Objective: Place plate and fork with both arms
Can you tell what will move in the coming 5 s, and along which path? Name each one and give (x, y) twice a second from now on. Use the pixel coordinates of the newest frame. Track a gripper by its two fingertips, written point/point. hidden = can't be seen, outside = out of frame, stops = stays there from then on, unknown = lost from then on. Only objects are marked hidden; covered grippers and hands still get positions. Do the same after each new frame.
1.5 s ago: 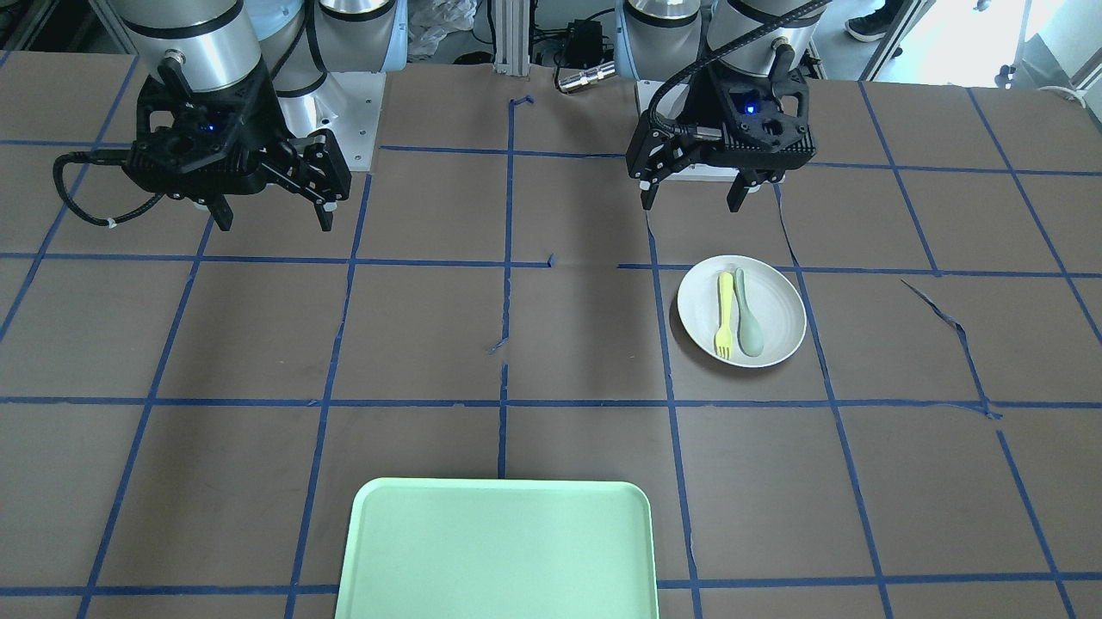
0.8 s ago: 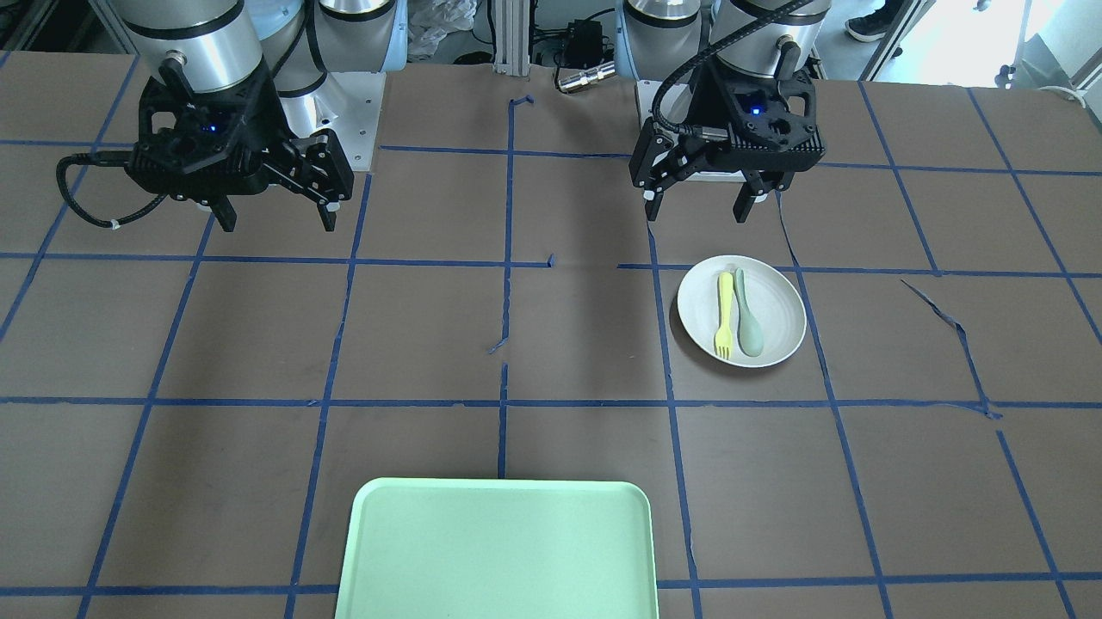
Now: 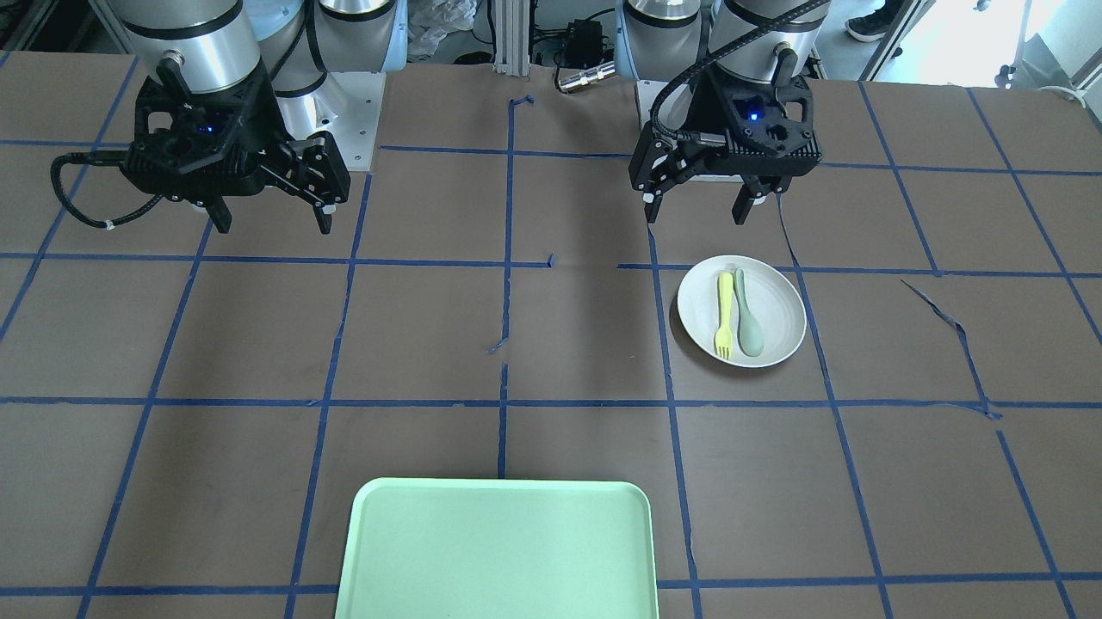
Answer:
white round plate: (742, 311) (742, 311) (742, 311) (742, 311) (742, 311) (742, 311) (744, 314) (738, 322) (722, 333) (679, 382) (613, 462)
yellow plastic fork: (725, 316) (725, 316) (725, 316) (725, 316) (725, 316) (725, 316) (727, 319) (720, 327) (702, 340) (659, 390) (594, 471)
pale green spoon: (747, 315) (747, 315) (747, 315) (747, 315) (747, 315) (747, 315) (750, 317) (745, 325) (728, 337) (685, 386) (620, 467)
robot's left gripper: (732, 220)/(652, 218) (732, 220)/(652, 219) (743, 224)/(663, 222) (829, 278)/(760, 275) (850, 301)/(797, 298) (822, 309)/(784, 308) (804, 313)/(795, 313) (801, 313)/(798, 313) (791, 318)/(789, 317) (740, 391)/(738, 390) (680, 495)/(677, 495)

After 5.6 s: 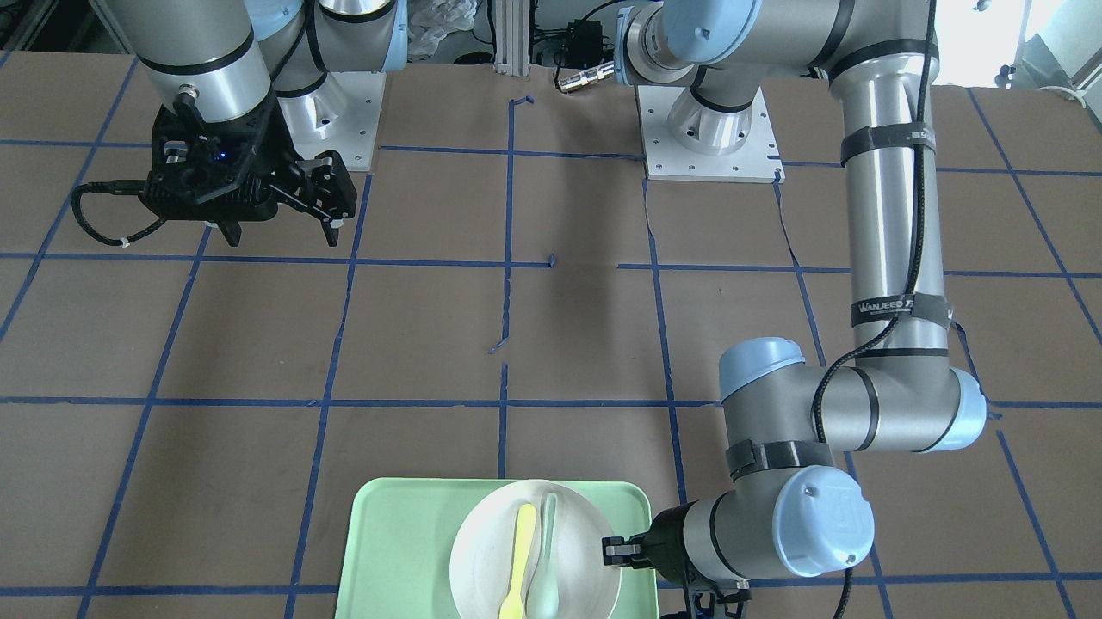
white round plate: (535, 557) (530, 563) (525, 569) stops
robot's left gripper: (612, 558)/(609, 558) (600, 574)/(594, 575) (624, 578)/(587, 579) (724, 494)/(657, 497) (773, 356)/(698, 359) (783, 265)/(705, 265) (778, 255)/(700, 255) (771, 258)/(694, 257) stops
robot's right gripper: (332, 242)/(243, 241) (333, 244)/(244, 243) (333, 244)/(244, 244) (332, 243)/(242, 242) (331, 241)/(241, 240) (329, 245)/(238, 244) (388, 330)/(299, 331) (486, 460)/(403, 462) (508, 563)/(440, 544) (519, 579)/(457, 563) (521, 575)/(472, 563)

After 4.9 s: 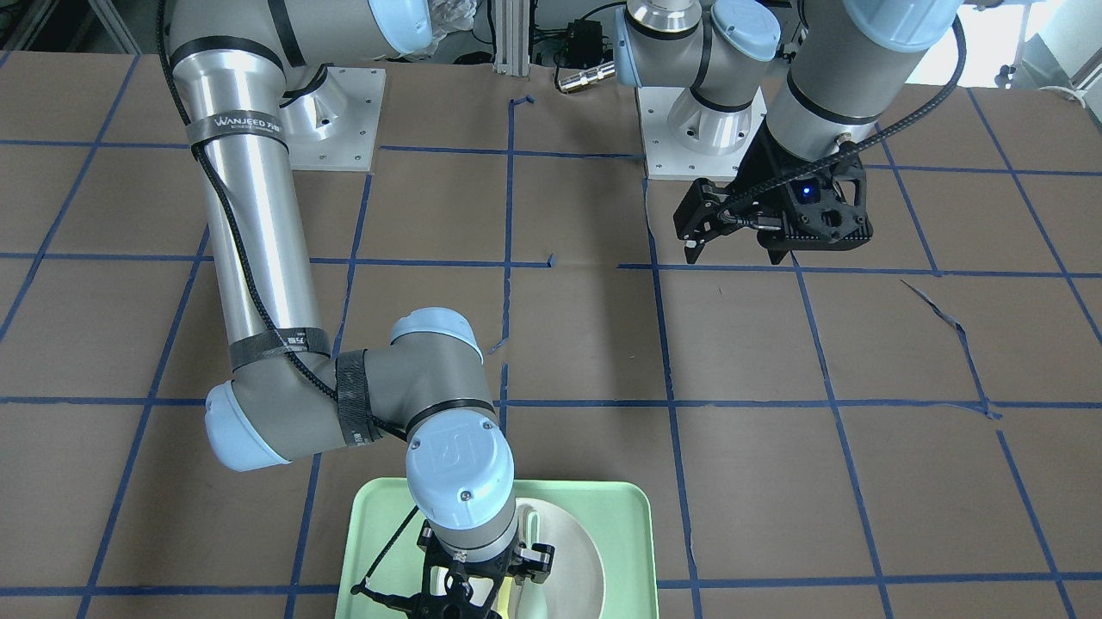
yellow plastic fork: (504, 581) (504, 581) (504, 581) (500, 580) (492, 579) (453, 577) (390, 574) (405, 573) (411, 571) stops
robot's right gripper: (520, 575)/(470, 563) (522, 573)/(480, 564) (520, 576)/(483, 569) (514, 576)/(486, 571) (504, 574)/(497, 573) (475, 565)/(468, 565) (410, 550)/(403, 551) (418, 556)/(412, 557) (416, 559)/(408, 560) (424, 543)/(375, 550) (397, 460)/(318, 468)

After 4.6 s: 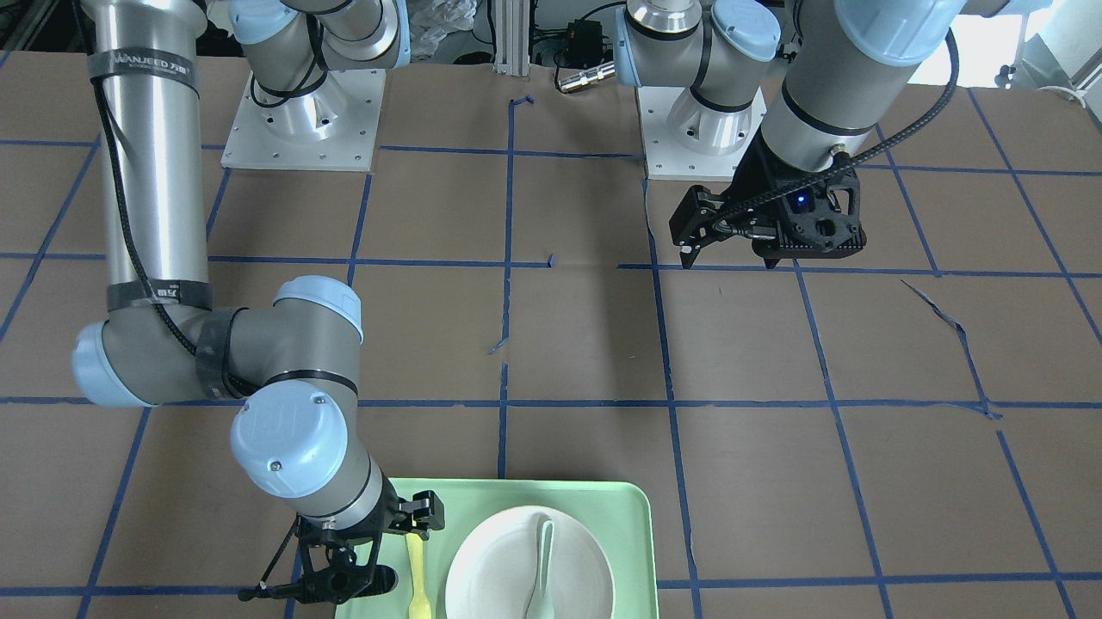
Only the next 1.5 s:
robot's right gripper: (422, 531)/(359, 540) (383, 418)/(301, 425) (340, 267)/(252, 272) (337, 242)/(249, 246)

